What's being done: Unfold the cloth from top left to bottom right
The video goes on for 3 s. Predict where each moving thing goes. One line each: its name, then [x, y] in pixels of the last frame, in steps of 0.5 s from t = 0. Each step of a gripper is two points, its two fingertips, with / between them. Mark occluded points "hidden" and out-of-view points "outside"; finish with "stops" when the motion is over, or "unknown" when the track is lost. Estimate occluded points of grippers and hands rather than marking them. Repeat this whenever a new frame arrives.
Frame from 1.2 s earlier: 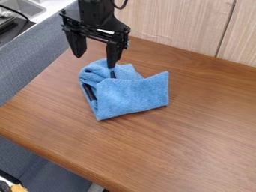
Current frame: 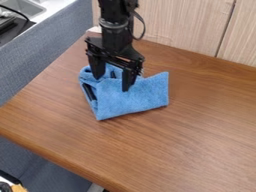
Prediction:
blue cloth: [120, 89] [121, 89] [121, 86] [126, 87] [133, 96] [138, 108] [138, 108]
black robot gripper: [98, 79]/[125, 91] [106, 83]/[123, 91] [114, 81]/[120, 85] [130, 90]/[136, 94] [149, 116]/[155, 120] [160, 139]/[170, 148] [154, 135]/[174, 152]

